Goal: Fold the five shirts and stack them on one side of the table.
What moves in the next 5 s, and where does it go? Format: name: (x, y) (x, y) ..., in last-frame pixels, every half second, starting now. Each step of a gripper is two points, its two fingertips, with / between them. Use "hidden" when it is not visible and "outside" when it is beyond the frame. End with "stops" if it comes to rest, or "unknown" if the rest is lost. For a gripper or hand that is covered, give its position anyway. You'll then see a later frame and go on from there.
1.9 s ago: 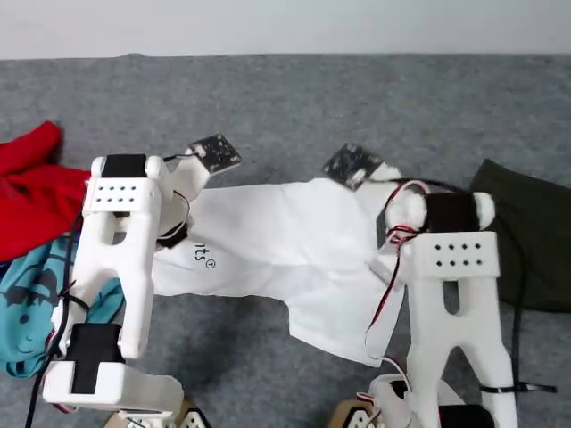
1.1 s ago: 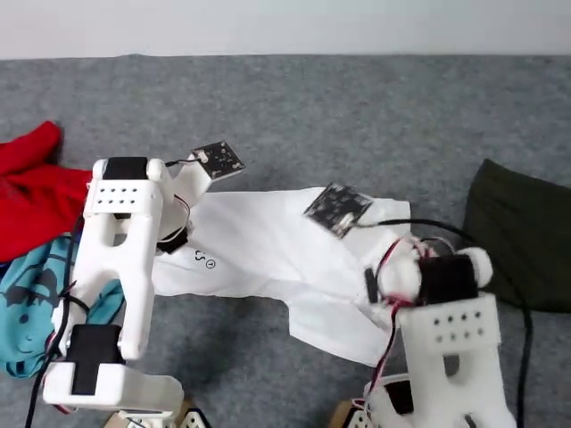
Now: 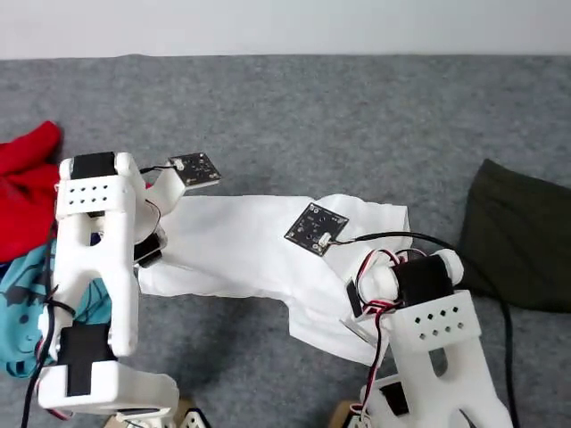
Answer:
left gripper: (148, 265)/(138, 266) (153, 259)/(130, 253) (141, 225)/(123, 227) (176, 215)/(163, 217) (178, 216)/(170, 218) (172, 199)/(165, 201) (179, 218)/(172, 218) (185, 225)/(179, 225) (209, 205)/(202, 204) (304, 256)/(298, 251) (323, 301)/(318, 290)
right gripper: (370, 321)/(378, 326) (368, 321)/(380, 326) (386, 278)/(403, 276) (376, 223)/(392, 218) (395, 206)/(403, 203) (403, 192)/(410, 190) (399, 204)/(406, 202) (394, 209)/(401, 207) (413, 183)/(420, 182) (503, 160)/(511, 161) outside

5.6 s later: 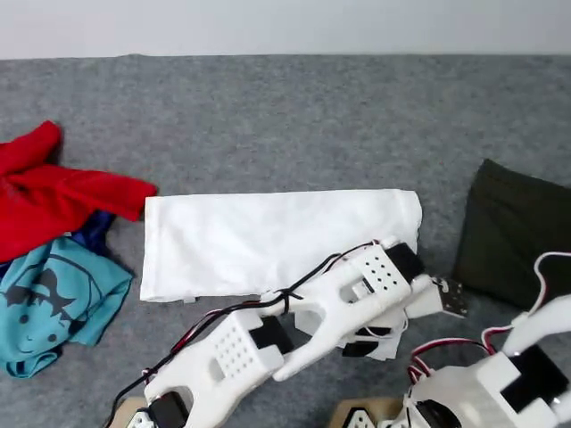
white T-shirt: (290, 257) (288, 252) (286, 246) (283, 242) stops
left gripper: (345, 355)/(342, 337) (356, 328)/(353, 316) (367, 301)/(364, 294) (356, 262)/(352, 258) (335, 251)/(327, 241) (337, 232)/(327, 223) (341, 243)/(334, 237) (308, 269)/(302, 263) (304, 260)/(299, 254) (277, 252)/(264, 248) (213, 248)/(183, 247)

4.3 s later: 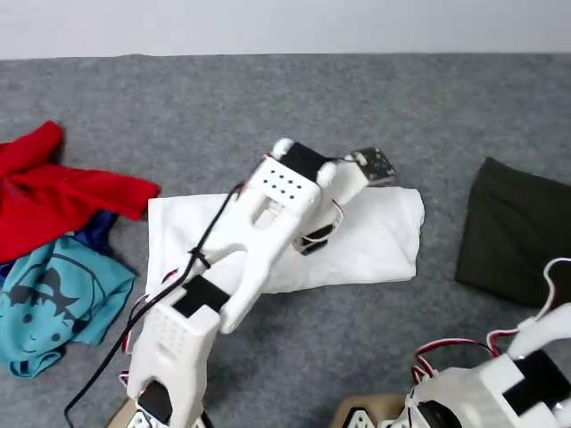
white T-shirt: (282, 242) (282, 242) (282, 242) (282, 242) (278, 241) (268, 237) (275, 233) (303, 233) (318, 235) (318, 241) (319, 243)
left gripper: (302, 254)/(296, 248) (239, 250)/(215, 247) (175, 245)/(134, 247) (181, 257)/(143, 258) (178, 260)/(152, 259) (159, 245)/(152, 244) (184, 224)/(178, 222) (265, 213)/(259, 210) (319, 218)/(312, 214) (356, 229)/(338, 218) (289, 191)/(271, 185)

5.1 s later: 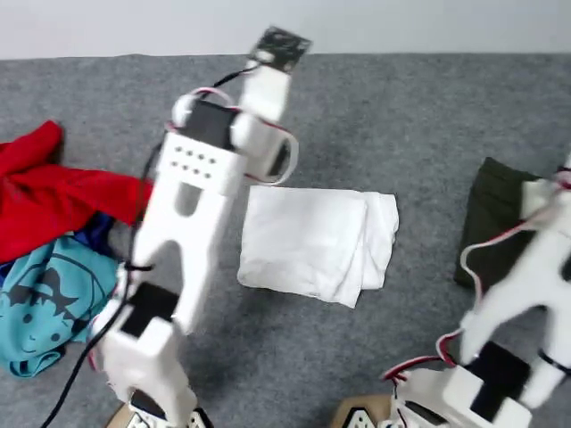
white T-shirt: (319, 243) (319, 243) (320, 249) (320, 250) (320, 250) (320, 250) (320, 250) (320, 250) (321, 249) (328, 237) (328, 235)
left gripper: (270, 181)/(253, 177) (267, 258)/(258, 252) (278, 274)/(270, 269) (230, 238)/(221, 235) (152, 226)/(141, 225) (125, 237)/(114, 238) (109, 245)/(98, 246) (110, 247)/(100, 249) (112, 250)/(102, 251) (112, 250)/(102, 251) (111, 262)/(101, 264)
right gripper: (546, 225)/(557, 228) (470, 214)/(481, 216) (494, 219)/(504, 221) (459, 215)/(472, 216) (384, 208)/(402, 208) (359, 212)/(383, 209) (343, 218)/(372, 213) (346, 220)/(368, 216) (358, 215)/(366, 213) (378, 192)/(386, 191) (360, 205)/(369, 202)

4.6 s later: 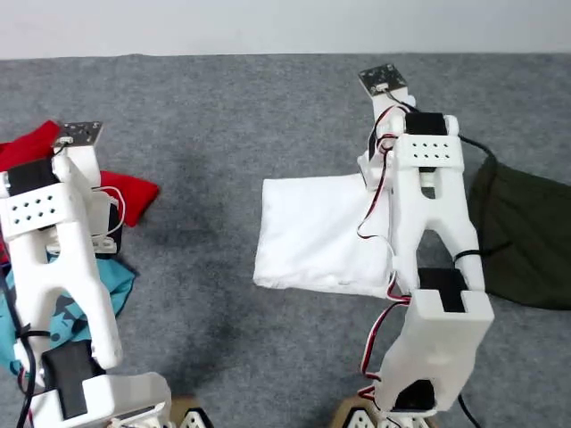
left gripper: (112, 250)/(102, 251) (111, 265)/(100, 267) (110, 280)/(99, 283) (97, 300)/(86, 304) (80, 314)/(70, 318) (80, 314)/(70, 318) (80, 314)/(70, 318) (80, 314)/(70, 318) (80, 314)/(70, 318) (80, 314)/(70, 318) (103, 303)/(92, 306)
right gripper: (382, 187)/(391, 185) (354, 209)/(363, 207) (326, 231)/(335, 228) (295, 261)/(304, 257) (288, 265)/(297, 261) (323, 247)/(331, 244) (358, 246)/(366, 243) (366, 214)/(375, 211) (371, 200)/(381, 198) (360, 212)/(383, 209) (353, 232)/(410, 235)

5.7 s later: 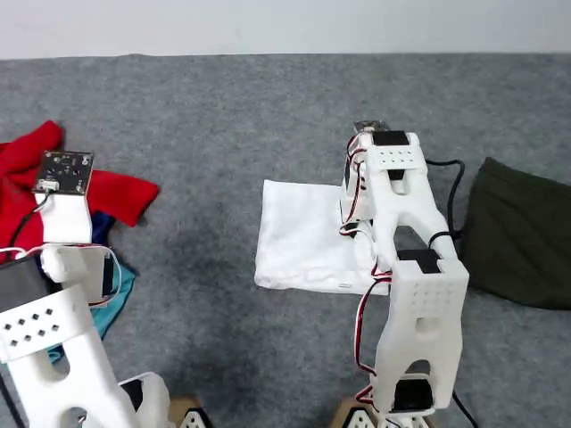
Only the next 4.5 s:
white T-shirt: (330, 237) (358, 208) (352, 196) (352, 195) (352, 193) (352, 191) (364, 183) (410, 184) (482, 195) (517, 203)
right gripper: (352, 235)/(401, 239) (391, 192)/(422, 179) (381, 173)/(407, 161) (378, 161)/(409, 162) (363, 179)/(400, 197) (352, 194)/(393, 223) (368, 182)/(405, 201) (402, 174)/(445, 188) (471, 185)/(509, 200) (506, 194)/(542, 209)

